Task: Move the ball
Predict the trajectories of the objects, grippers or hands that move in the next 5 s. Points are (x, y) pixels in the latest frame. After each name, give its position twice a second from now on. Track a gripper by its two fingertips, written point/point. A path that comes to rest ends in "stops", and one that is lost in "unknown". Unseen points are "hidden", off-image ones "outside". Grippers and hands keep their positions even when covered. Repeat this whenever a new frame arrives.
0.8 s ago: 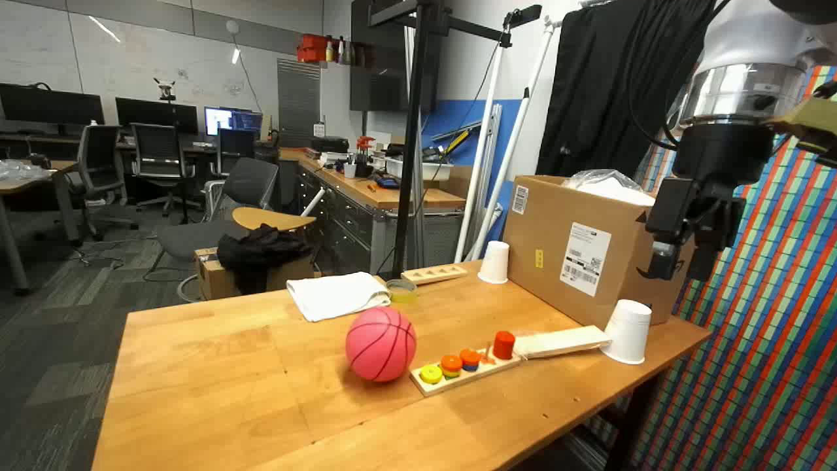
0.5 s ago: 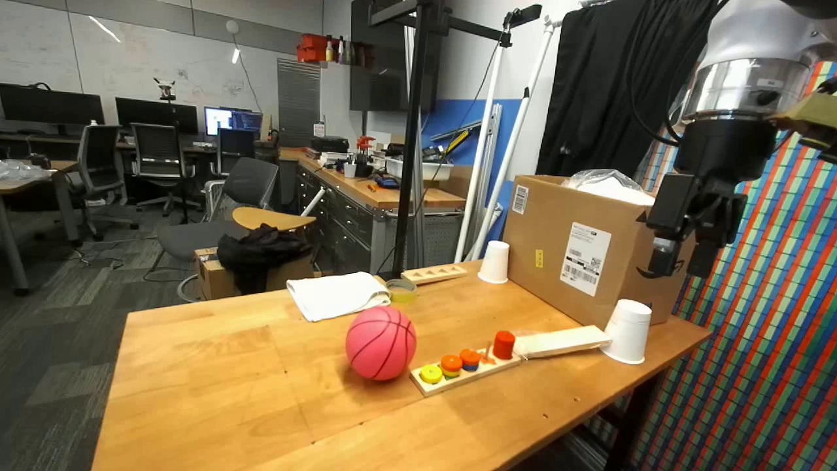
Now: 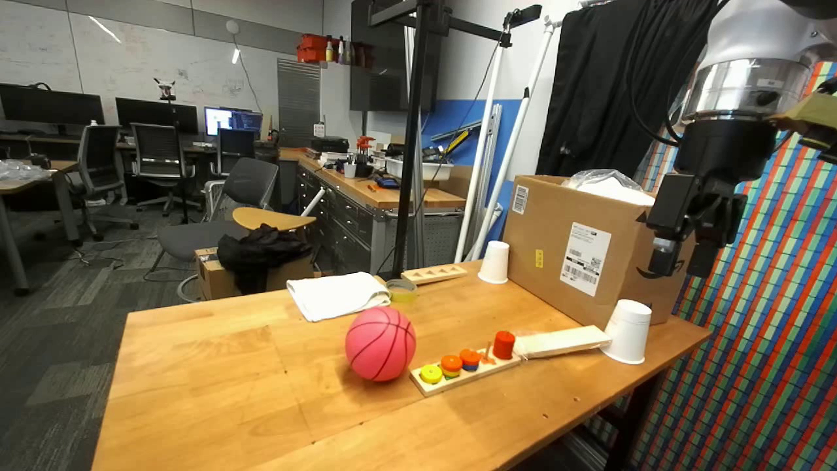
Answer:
pink mini basketball: (381, 344) (381, 344) (381, 344) (381, 344) (381, 344) (381, 344) (381, 344) (381, 344) (381, 344) (382, 344) (412, 328)
gripper: (697, 275)/(662, 274) (697, 275)/(662, 275) (696, 278)/(661, 278) (671, 286)/(636, 287) (567, 279)/(526, 266) (472, 291)/(423, 266) (378, 292)/(324, 267) (313, 314)/(254, 302) (322, 325)/(272, 322) (347, 346)/(303, 343) (411, 305)/(378, 297)

